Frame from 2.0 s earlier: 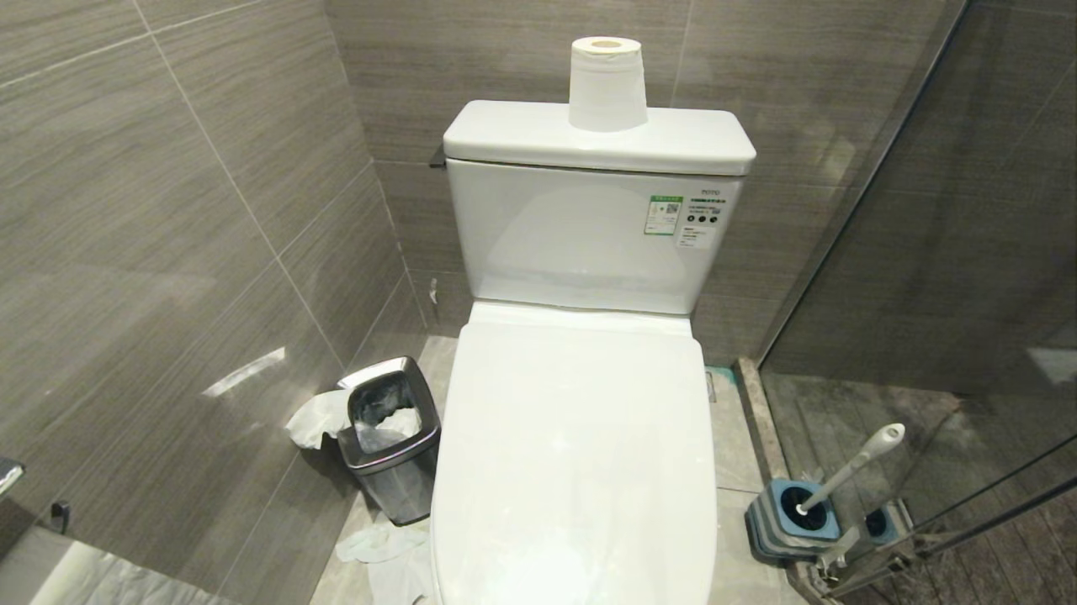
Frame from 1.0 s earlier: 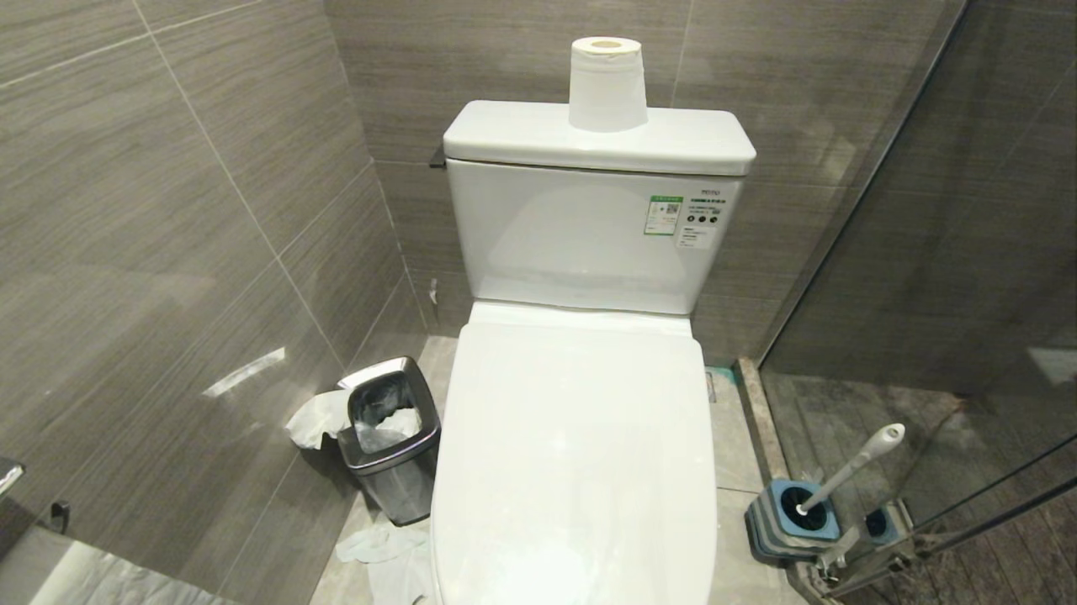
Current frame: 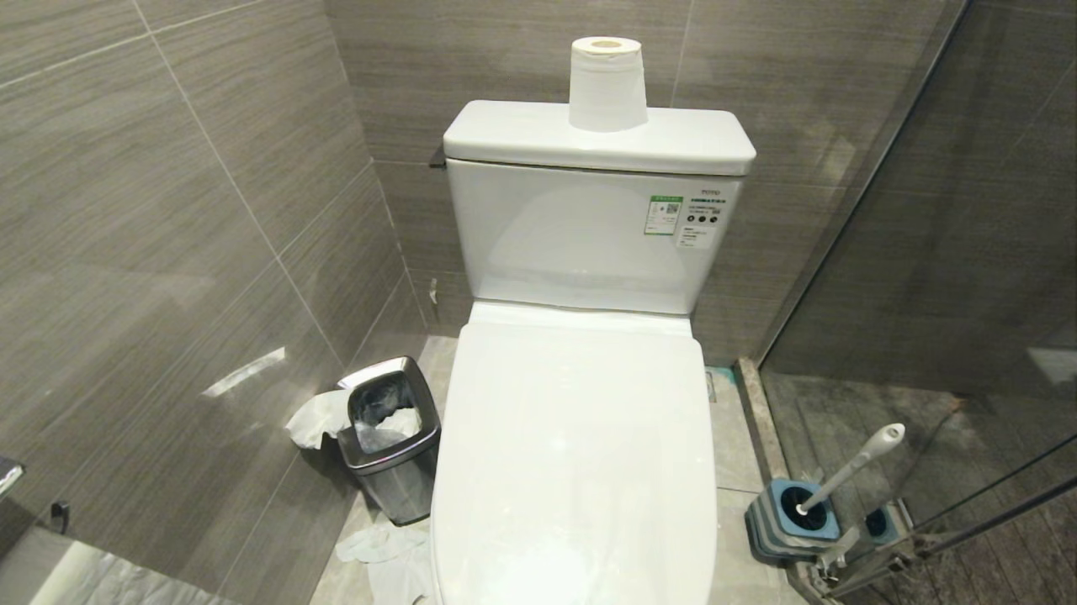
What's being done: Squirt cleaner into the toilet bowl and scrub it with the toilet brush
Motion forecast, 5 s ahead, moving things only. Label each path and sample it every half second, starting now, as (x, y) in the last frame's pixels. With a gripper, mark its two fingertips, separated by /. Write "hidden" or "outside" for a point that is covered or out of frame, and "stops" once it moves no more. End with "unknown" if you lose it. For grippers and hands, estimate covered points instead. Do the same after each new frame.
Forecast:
robot's left gripper: outside outside outside outside (128, 436)/(131, 438) (233, 351)/(236, 352) (325, 351)/(327, 352) (391, 365)/(392, 364) (404, 377)/(404, 377) (399, 405)/(399, 404) (403, 415)/(407, 398)

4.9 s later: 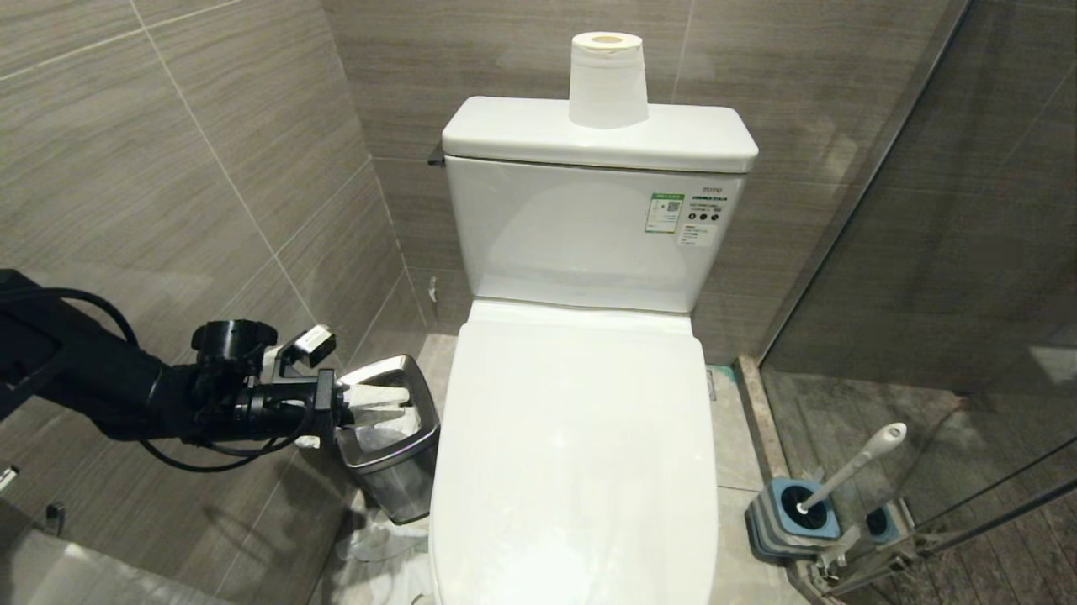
robot's left gripper: (401, 412)/(405, 399) (399, 423)/(399, 405) (387, 442)/(373, 419) (392, 477)/(380, 457) (390, 496)/(383, 481) (383, 514)/(378, 498) (373, 536)/(373, 526) (393, 565)/(401, 564) (402, 579)/(414, 581) (423, 571)/(437, 575) (425, 559)/(443, 563)

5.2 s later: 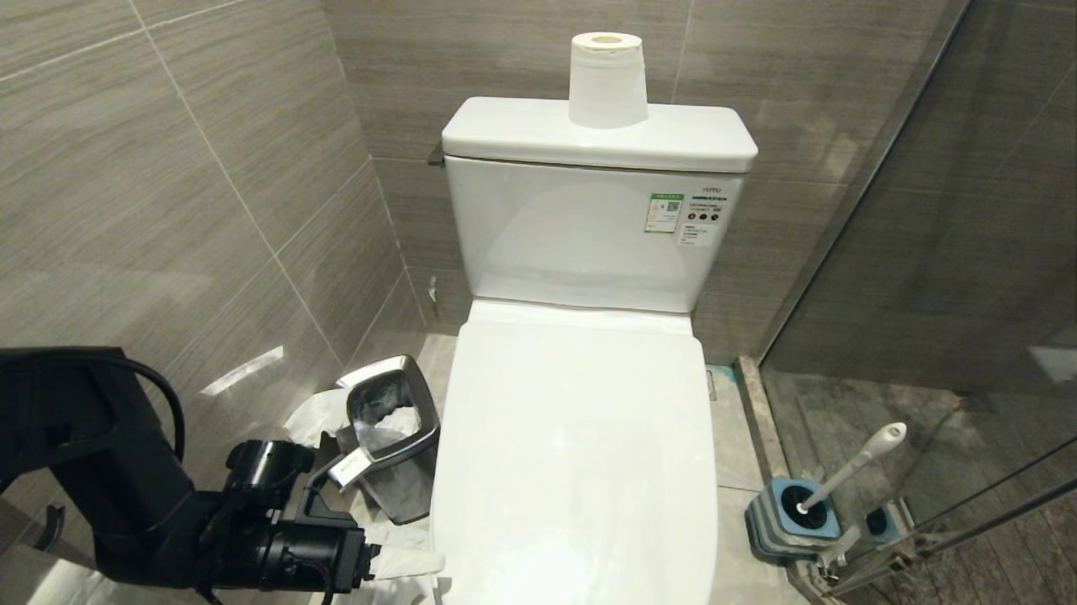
robot's left gripper: (423, 561)/(443, 565) (425, 559)/(451, 567) (426, 555)/(456, 563) (428, 559)/(457, 567) (428, 555)/(456, 564) (434, 560)/(462, 573) (440, 565)/(470, 584) (455, 574)/(479, 596) (461, 575)/(473, 597) (446, 584)/(447, 603) (450, 591)/outside

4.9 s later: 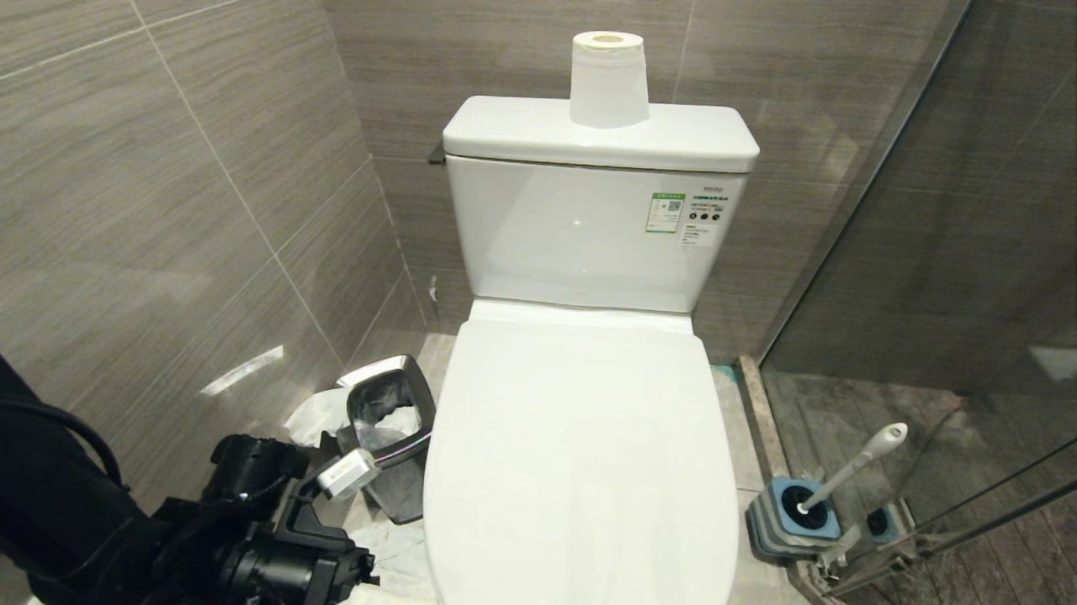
white toilet lid and seat: (581, 481) (582, 477) (584, 472) (586, 466) (589, 443) (592, 420) (596, 362) (601, 300) (603, 259) (601, 220) (598, 192)
robot's left gripper: (449, 590)/outside (455, 589)/outside (461, 568)/(437, 603) (466, 537)/(433, 581) (467, 506)/(425, 544) (474, 445)/(433, 473) (479, 379)/(442, 381) (509, 316)/(488, 295) (520, 281)/(522, 254) (514, 215)/(531, 147) (499, 167)/(527, 95)

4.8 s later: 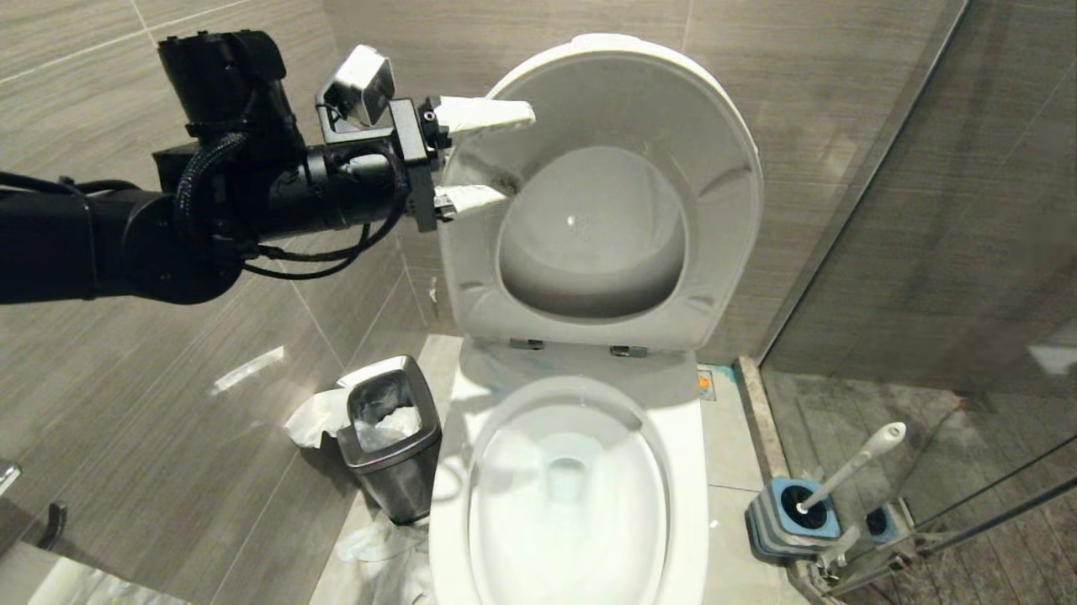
white toilet lid and seat: (599, 197) (597, 186) (594, 175) stops
robot's left gripper: (507, 187)/(529, 114) (493, 155)/(525, 86) (499, 141)/(538, 76) (504, 154)/(548, 97) (492, 149)/(538, 94) (485, 121)/(528, 50) (466, 136)/(502, 41) (376, 111)/(444, 46) outside outside outside

